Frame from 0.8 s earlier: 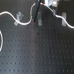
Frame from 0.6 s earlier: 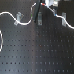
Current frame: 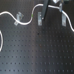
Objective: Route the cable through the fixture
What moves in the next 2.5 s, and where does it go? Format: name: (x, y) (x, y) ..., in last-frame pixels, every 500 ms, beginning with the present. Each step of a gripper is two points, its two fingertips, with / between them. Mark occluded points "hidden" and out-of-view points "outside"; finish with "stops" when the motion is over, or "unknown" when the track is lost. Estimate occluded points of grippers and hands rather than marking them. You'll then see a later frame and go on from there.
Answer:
robot gripper: (60, 12)/(61, 10) (62, 8)/(63, 6) (61, 8)/(62, 6) (59, 10)/(60, 8) (59, 14)/(60, 12) (59, 16)/(59, 15)

